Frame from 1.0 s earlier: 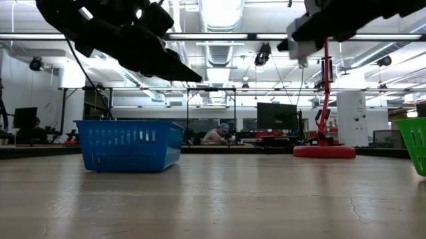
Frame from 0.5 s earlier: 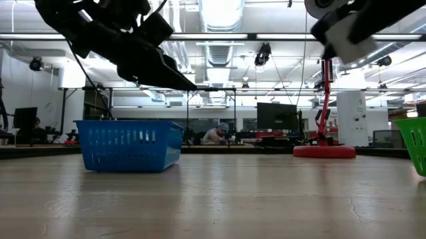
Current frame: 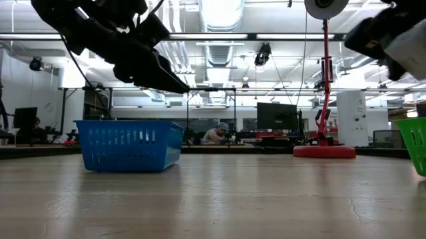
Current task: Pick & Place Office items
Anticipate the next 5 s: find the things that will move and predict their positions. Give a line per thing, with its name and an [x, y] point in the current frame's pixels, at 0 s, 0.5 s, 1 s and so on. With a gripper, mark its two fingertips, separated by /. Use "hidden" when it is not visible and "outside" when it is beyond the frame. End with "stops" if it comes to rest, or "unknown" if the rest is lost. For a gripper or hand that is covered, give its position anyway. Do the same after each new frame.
robot's left gripper: [189, 90]/[183, 92] [178, 82]/[171, 81] [173, 77]/[167, 74] [173, 77]/[167, 74] [173, 77]/[167, 74] [170, 68]/[164, 63] [142, 50]/[133, 41] [119, 37]/[108, 22] [117, 32]/[104, 12] [117, 44]/[104, 24] [112, 51]/[99, 31]
robot's right gripper: outside/[400, 75] outside outside outside outside [391, 16]/[352, 37] outside outside outside outside outside

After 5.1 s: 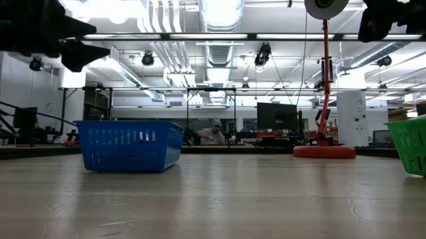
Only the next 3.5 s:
robot's left gripper: [111, 52]/[97, 32] [112, 60]/[102, 40] [115, 63]/[107, 44] [115, 72]/[110, 57] [116, 79]/[115, 67] [118, 82]/[106, 63] stops
robot's right gripper: outside outside/[376, 7] [399, 0]/[367, 14] [354, 42]/[337, 50] [342, 51]/[329, 58] [350, 47]/[334, 55] [350, 48]/[334, 56] [349, 51]/[333, 58]

